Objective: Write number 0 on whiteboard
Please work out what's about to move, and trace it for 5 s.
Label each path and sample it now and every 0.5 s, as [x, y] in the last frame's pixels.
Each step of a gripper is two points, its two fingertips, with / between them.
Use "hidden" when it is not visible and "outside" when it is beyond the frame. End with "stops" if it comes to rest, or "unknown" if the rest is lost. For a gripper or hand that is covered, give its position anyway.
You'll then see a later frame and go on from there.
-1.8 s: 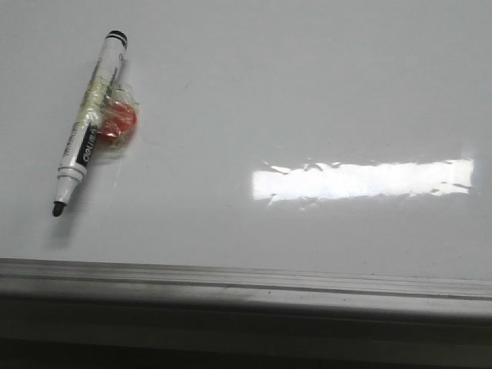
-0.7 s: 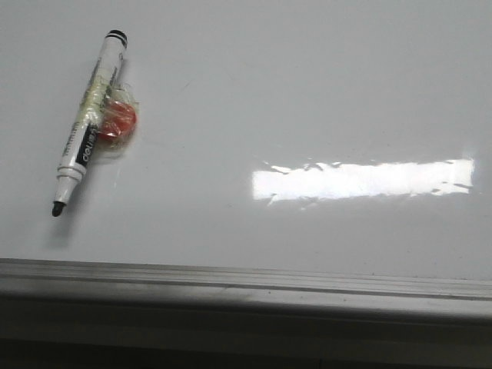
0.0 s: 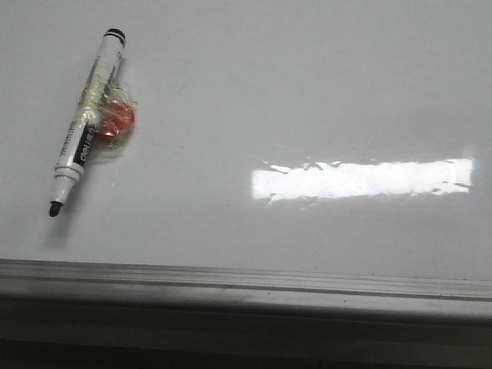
white marker with taped red magnet: [93, 121] [93, 121] [93, 121] [93, 121] [93, 121] [99, 121] [111, 76] [104, 6] [86, 2] stops
left gripper: outside outside outside [27, 69]/[0, 65] [82, 131]/[36, 131] [105, 180]/[59, 178] [82, 166]/[73, 145] [65, 104]/[85, 63] [51, 82]/[74, 41] [48, 85]/[71, 44] [45, 87]/[68, 47]

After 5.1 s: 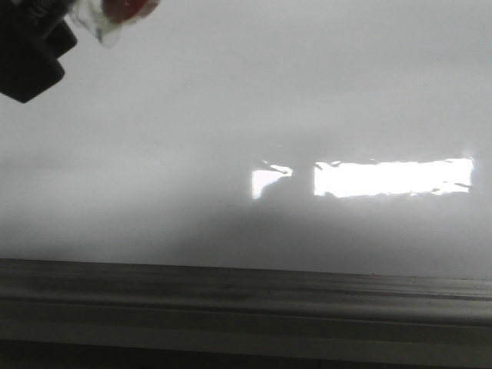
white marker with taped red magnet: [85, 5] [77, 4] [73, 4] hidden [419, 8] [380, 10] [356, 24] [353, 57] [351, 90] [374, 91] [403, 84]
right gripper: outside outside outside outside [445, 3]/[459, 8] [394, 5]/[408, 11] [360, 20]/[376, 26] [353, 56]/[369, 62] [346, 91]/[363, 97] [369, 93]/[386, 99] [400, 86]/[416, 92]

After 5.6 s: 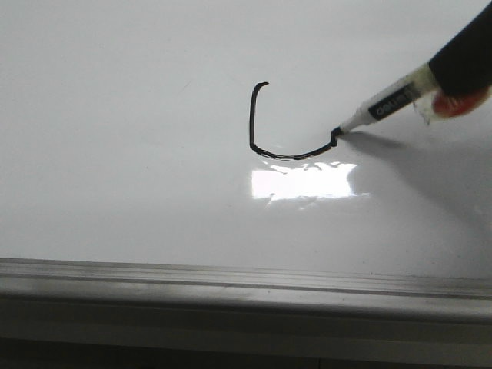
white marker with taped red magnet: [438, 75] [407, 41] [377, 13] [346, 8] [315, 3] [296, 0] hidden [35, 9] hidden hidden hidden
right gripper: [437, 78]/[452, 85] [406, 40]/[421, 47] [381, 11]/[397, 18] outside outside outside outside outside outside outside outside

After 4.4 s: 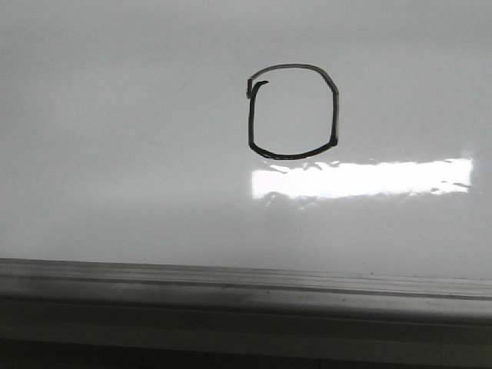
white marker with taped red magnet: hidden hidden hidden hidden hidden [114, 14] [129, 27] [134, 37] [133, 46] [141, 47] [151, 47]
left gripper: outside outside outside outside outside [167, 74]/[140, 90] [172, 93]/[148, 107] [173, 106]/[150, 120] [171, 116]/[148, 130] [179, 118]/[156, 131] [190, 118]/[167, 131]

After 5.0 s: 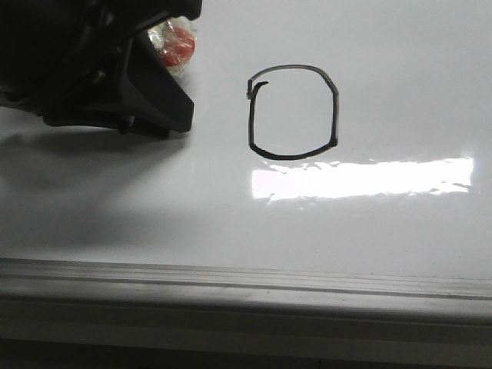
white marker with taped red magnet: [151, 47] [177, 104] [177, 127] stops
left gripper: [190, 118]/[167, 131] [210, 106]/[162, 121] [211, 88]/[137, 107] [121, 71]/[40, 87] outside outside outside outside outside outside outside

